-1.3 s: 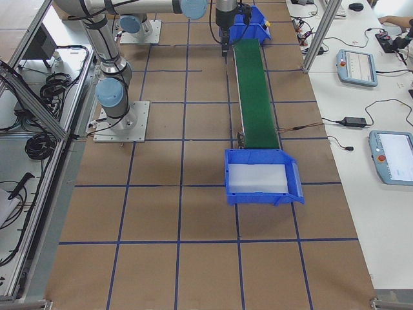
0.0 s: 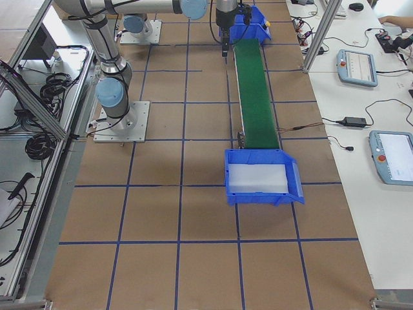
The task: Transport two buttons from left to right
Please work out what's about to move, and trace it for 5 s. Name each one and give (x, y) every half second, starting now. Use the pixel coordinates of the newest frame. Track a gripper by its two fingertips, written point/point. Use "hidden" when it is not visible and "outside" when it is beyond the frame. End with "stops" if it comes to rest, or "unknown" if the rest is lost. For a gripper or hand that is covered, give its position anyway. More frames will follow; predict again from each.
robot's left gripper: outside outside/(260, 3) (262, 3)/(265, 10) (254, 6)/(258, 14) (256, 8)/(259, 16) (258, 12)/(260, 19) (262, 13)/(263, 21) (264, 16)/(266, 23) (265, 20)/(267, 27) stops

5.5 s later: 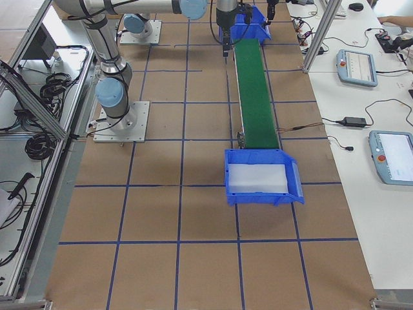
yellow push button: (267, 24) (263, 23) (259, 22) (256, 21) (254, 32) (254, 41) (257, 43) (258, 43) (258, 42) (255, 41) (252, 40)
robot's left gripper: (267, 21)/(267, 25) (260, 1)/(261, 4) outside/(257, 2) (257, 19)/(257, 23) (257, 32)/(258, 36) (260, 36)/(261, 39) (261, 37)/(261, 41) (262, 35)/(262, 39) (261, 34)/(262, 38) (258, 31)/(259, 35) (256, 32)/(256, 36)

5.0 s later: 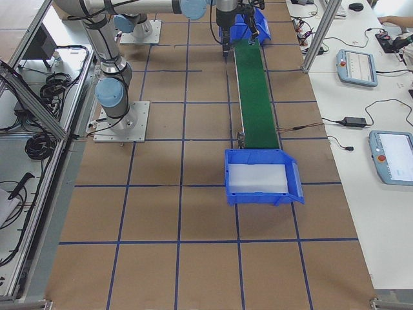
yellow push button: (252, 40) (252, 41) (251, 43) (251, 44) (251, 45) (251, 46) (251, 48) (252, 50) (252, 52) (252, 54) (253, 55)
robot's left gripper: (255, 32)/(256, 37) (255, 35)/(255, 39) (255, 35)/(255, 40) (254, 34)/(255, 40) (254, 28)/(256, 37) (247, 2)/(247, 11) outside/(243, 6) (245, 9)/(244, 17) (247, 14)/(246, 21) (246, 19)/(247, 24) (243, 24)/(243, 29)

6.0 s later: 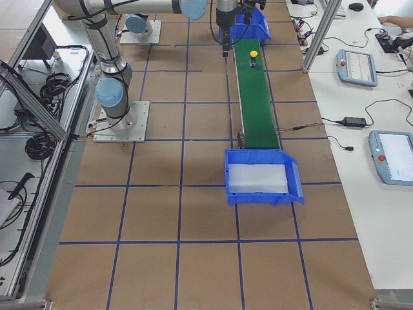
yellow push button: (253, 59) (253, 60) (254, 62) (254, 64) (254, 65) (254, 67) (255, 69) (255, 70) (255, 72) (256, 74) (256, 76)
red push button: hidden hidden hidden hidden hidden (254, 19) (254, 35) (253, 39) (252, 43) (252, 45) (252, 46)
robot's left gripper: (244, 26)/(244, 31) (245, 27)/(245, 30) (247, 22)/(248, 24) (247, 10)/(247, 13) (247, 9)/(247, 12) (250, 22)/(251, 25) (252, 34)/(252, 37) (250, 38)/(250, 41) (249, 36)/(250, 42) (249, 22)/(250, 30) outside/(239, 1)

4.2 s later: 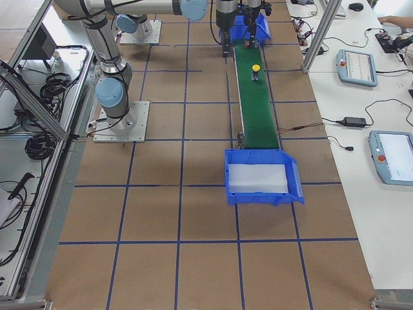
yellow push button: (256, 73) (256, 75) (256, 76) (256, 78) (257, 80) (257, 82) (257, 84) (258, 86) (258, 87) (258, 89) (259, 92)
robot's left gripper: (249, 32)/(251, 40) (246, 10)/(247, 18) outside outside stops
robot's right gripper: (223, 44)/(225, 57) (222, 45)/(224, 58) (225, 50)/(227, 63) (240, 62)/(243, 75) (258, 82)/(262, 96) (261, 89)/(265, 103) (262, 91)/(264, 105) (262, 89)/(264, 104) (260, 88)/(262, 102) (260, 80)/(262, 94) (260, 78)/(262, 91)

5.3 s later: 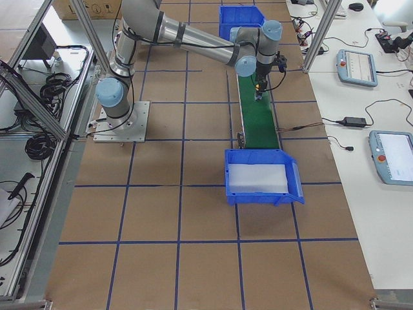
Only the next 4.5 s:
yellow push button: (259, 93) (259, 95) (262, 100) (268, 110) (267, 128) (263, 151) (259, 171) (257, 173) (255, 175) (254, 176)
robot's right gripper: (257, 81)/(260, 94) (257, 84)/(260, 96) (260, 92)/(261, 98) (269, 102)/(270, 107) (269, 128)/(269, 134) (265, 150)/(266, 157) (255, 169)/(257, 176) (251, 176)/(256, 183) (250, 177)/(259, 179) (250, 178)/(259, 177)

